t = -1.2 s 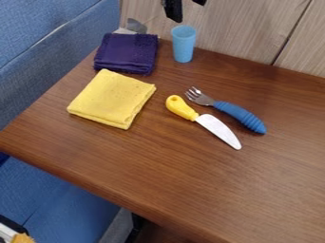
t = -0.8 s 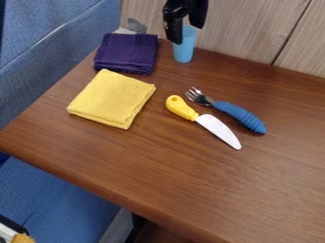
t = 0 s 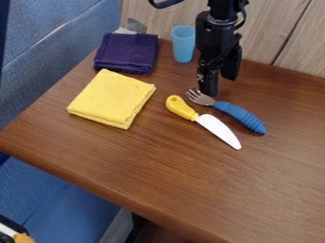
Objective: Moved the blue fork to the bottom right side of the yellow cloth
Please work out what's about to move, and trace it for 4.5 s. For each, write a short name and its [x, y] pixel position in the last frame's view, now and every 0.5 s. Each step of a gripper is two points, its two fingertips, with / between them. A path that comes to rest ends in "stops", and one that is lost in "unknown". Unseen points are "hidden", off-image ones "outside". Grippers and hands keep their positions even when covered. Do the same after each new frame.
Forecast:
fork with blue handle: [230, 111] [230, 111] [232, 109] [234, 108] [227, 92] [198, 79] [167, 107] [142, 138] [137, 151] [137, 151]
black robot gripper: [211, 96]/[231, 79] [219, 112]/[241, 95] [228, 117]/[247, 104] [233, 119]/[247, 108] [225, 102]/[240, 93] [197, 90]/[213, 80] [166, 119]/[182, 109] [142, 153]/[158, 141] [136, 165]/[153, 151] [133, 163]/[163, 141]

